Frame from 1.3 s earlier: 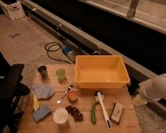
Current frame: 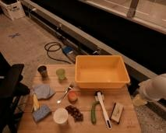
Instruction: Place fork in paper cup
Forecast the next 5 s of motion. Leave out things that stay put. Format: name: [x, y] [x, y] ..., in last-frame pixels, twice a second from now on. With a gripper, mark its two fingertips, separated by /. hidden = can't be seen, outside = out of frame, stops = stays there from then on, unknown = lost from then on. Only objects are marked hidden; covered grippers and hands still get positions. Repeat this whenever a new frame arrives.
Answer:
robot's right gripper: [134, 103]/[140, 85] [134, 103]/[140, 85] [134, 103]/[140, 85] [126, 99]/[130, 79] [104, 93]/[106, 74] [100, 92]/[102, 73] [97, 87]/[98, 69] [83, 81]/[82, 65] [72, 84]/[69, 68] [71, 84]/[68, 69] [66, 83]/[61, 68]

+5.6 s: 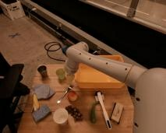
metal fork: [66, 94] [66, 94] [66, 94] [66, 94] [66, 94] [66, 94] [66, 94] [66, 94] [64, 95] [59, 93] [58, 86]
robot's right gripper: [68, 84]/[64, 71] [69, 86]/[65, 74] [69, 88]/[65, 75] [68, 88]/[65, 76] [69, 89]/[65, 77] [71, 90]/[67, 79] [71, 91]/[68, 80] [71, 91]/[69, 83] [70, 87]/[70, 87] [67, 87]/[67, 87] [66, 80]/[66, 79]

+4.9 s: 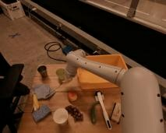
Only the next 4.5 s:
metal fork: [58, 87] [59, 82] [64, 88] [67, 96] [67, 100] [65, 103] [63, 107] [62, 112] [60, 115] [60, 116]
robot's right gripper: [66, 82]/[66, 81] [68, 75]/[68, 74] [75, 80]/[75, 79] [77, 90]/[76, 89] [77, 91]/[77, 90] [75, 93]/[75, 92] [74, 98]/[73, 97] [72, 103]/[72, 102] [71, 104]/[71, 103] [72, 110]/[69, 101]

